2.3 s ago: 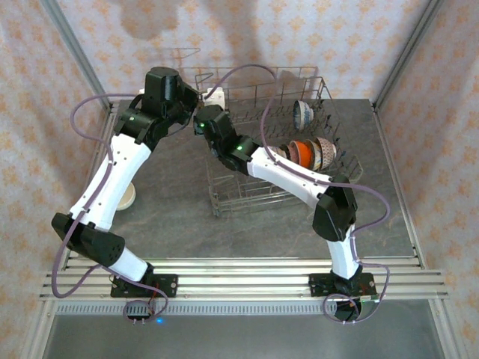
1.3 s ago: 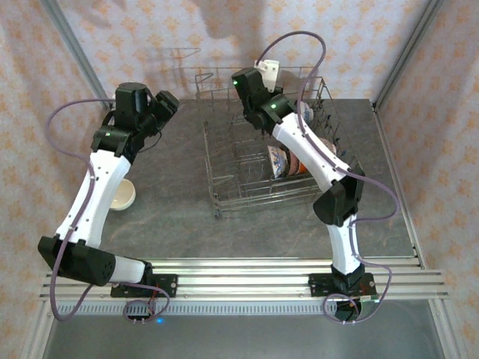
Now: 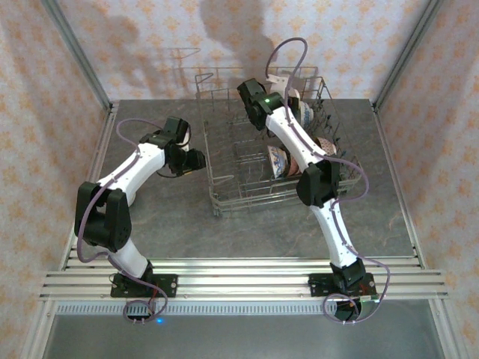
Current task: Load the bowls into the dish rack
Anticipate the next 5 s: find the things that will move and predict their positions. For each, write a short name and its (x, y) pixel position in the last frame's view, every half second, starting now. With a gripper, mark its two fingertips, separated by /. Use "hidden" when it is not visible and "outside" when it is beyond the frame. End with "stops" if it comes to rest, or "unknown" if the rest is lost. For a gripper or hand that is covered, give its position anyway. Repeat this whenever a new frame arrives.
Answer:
cream bowl: (121, 194) hidden (121, 194) (121, 194) (121, 194) (121, 194) (121, 194) (121, 194) (124, 186) (135, 167) (159, 135)
pale lilac bowl: (292, 102) (296, 102) (292, 110) (290, 114) hidden hidden hidden hidden hidden hidden (282, 121)
robot's left gripper: (191, 170)/(203, 166) (202, 179)/(214, 176) (192, 174)/(204, 170) (167, 167)/(180, 161) (147, 172)/(161, 164) (121, 185)/(138, 173) (118, 190)/(134, 179) (125, 184)/(134, 179) (131, 183)/(132, 182) (137, 162)/(137, 162) (162, 111)/(162, 111)
robot's right gripper: (296, 101)/(297, 101) (302, 102)/(302, 102) (297, 112)/(297, 112) (293, 114)/(296, 114) (284, 118)/(299, 117) (280, 116)/(303, 114) (283, 118)/(307, 116) (283, 119)/(308, 117) (280, 116)/(305, 114) (271, 105)/(297, 104) (221, 108)/(246, 101)

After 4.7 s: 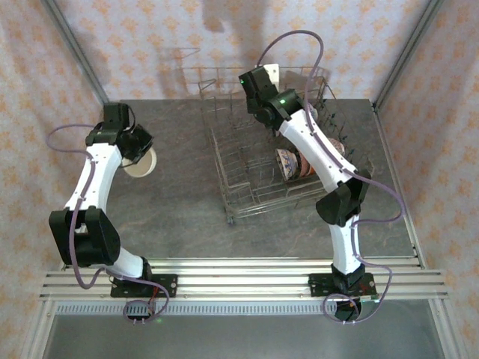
wire dish rack: (282, 146) (282, 146) (282, 146) (282, 146) (282, 146) (282, 146) (282, 146) (282, 146) (282, 146) (290, 147) (294, 148)
cream bowl: (139, 161) (168, 123) (170, 113) hidden hidden hidden hidden (266, 100) (274, 109) (279, 110) (279, 114)
pale lilac bowl: hidden (282, 121) (282, 121) (282, 121) (282, 121) (282, 121) (282, 121) (282, 121) (282, 121) (289, 122) (292, 123)
orange bowl: (310, 158) (310, 158) (310, 158) (310, 158) (310, 158) (310, 158) (310, 158) (310, 158) (310, 158) (318, 158) (322, 158)
yellow-rimmed patterned bowl: hidden (321, 155) (321, 155) (321, 155) (321, 155) (321, 155) (321, 155) (321, 155) (321, 155) (329, 154) (333, 155)
brown lattice bowl: (334, 152) (334, 152) (334, 152) (334, 152) (334, 152) (334, 152) (334, 152) (334, 152) (334, 152) (341, 151) (344, 150)
robot's left gripper: (148, 145)/(148, 145) (171, 104)/(171, 104) (170, 91)/(170, 91) (175, 91)/(175, 91) (182, 90)/(182, 90) (190, 85)/(194, 74) (180, 78)/(187, 64) (177, 130)/(186, 121) (200, 158)/(210, 153) (209, 160)/(218, 157) (216, 167)/(226, 165)
robot's right gripper: (259, 99)/(286, 97) (202, 112)/(226, 104) (183, 113)/(206, 106) (186, 111)/(203, 108) (200, 107)/(200, 107) (219, 102)/(219, 102) (253, 100)/(253, 100) (281, 97)/(281, 97) (283, 110)/(283, 110) (287, 111)/(287, 111) (287, 115)/(287, 115)

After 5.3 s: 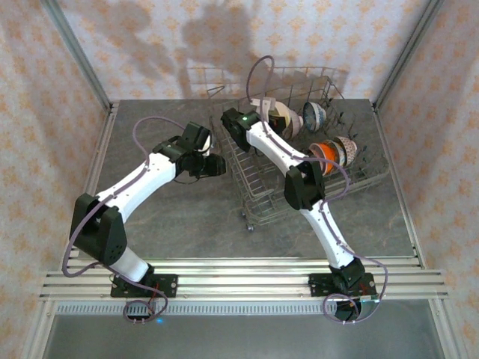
wire dish rack: (295, 148) (295, 148) (295, 148) (295, 148) (295, 148) (295, 148) (289, 147) (264, 148) (233, 148) (240, 147) (243, 147)
cream bowl: (279, 117) (276, 120) (272, 127) (270, 129) (269, 129) (269, 129) (265, 129) (246, 127) (221, 129) (227, 128) (230, 128)
pale lilac bowl: (293, 123) (293, 123) (293, 123) (293, 123) hidden hidden hidden (269, 125) (246, 128) (252, 128) (254, 127)
blue-rimmed white bowl: (314, 117) (314, 117) (314, 117) (314, 117) (314, 117) (314, 117) (314, 117) hidden (273, 128) (279, 127) (281, 126)
blue floral bowl: hidden hidden hidden hidden hidden (301, 167) (295, 166) (268, 168) (235, 172) (242, 171) (245, 171)
pink patterned bowl: (312, 162) (312, 162) (312, 162) hidden hidden (312, 162) (307, 163) (281, 167) (248, 172) (255, 171) (257, 171)
orange bowl: (323, 159) (323, 159) (323, 159) (323, 159) (323, 159) (323, 159) (318, 159) (292, 165) (260, 170) (267, 169) (270, 169)
yellow-rimmed patterned bowl: (335, 155) (335, 155) (335, 155) (335, 155) hidden hidden hidden (304, 163) (272, 170) (279, 169) (282, 169)
brown lattice bowl: (346, 150) (346, 150) (346, 150) (346, 150) (346, 150) (346, 150) (341, 152) (317, 161) (287, 169) (294, 168) (296, 168)
robot's left gripper: (213, 171)/(223, 170) (206, 173)/(216, 171) (206, 166)/(217, 164) (196, 148)/(211, 147) (206, 139)/(222, 138) (226, 146)/(239, 145) (229, 142)/(231, 141) (189, 136)/(190, 135) (162, 129)/(162, 129) (168, 131)/(168, 131) (133, 116)/(162, 109)
robot's right gripper: (286, 118)/(286, 118) (281, 119)/(285, 120) (274, 123)/(286, 125) (264, 119)/(287, 120) (259, 100)/(286, 101) (281, 104)/(309, 106) (290, 107)/(318, 110) (312, 105)/(342, 112) (318, 112)/(347, 119) (320, 115)/(349, 122) (340, 115)/(367, 126)

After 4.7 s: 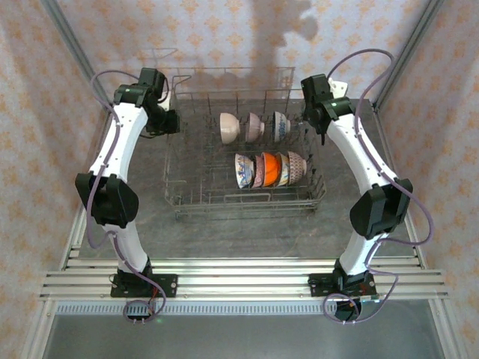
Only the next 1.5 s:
robot's left gripper: (171, 131)/(176, 131) (103, 123)/(135, 113) (121, 181)/(147, 172) (137, 173)/(163, 168)
robot's right gripper: (319, 113)/(347, 119) (355, 136)/(381, 148) (333, 172)/(358, 180) (325, 167)/(350, 173)

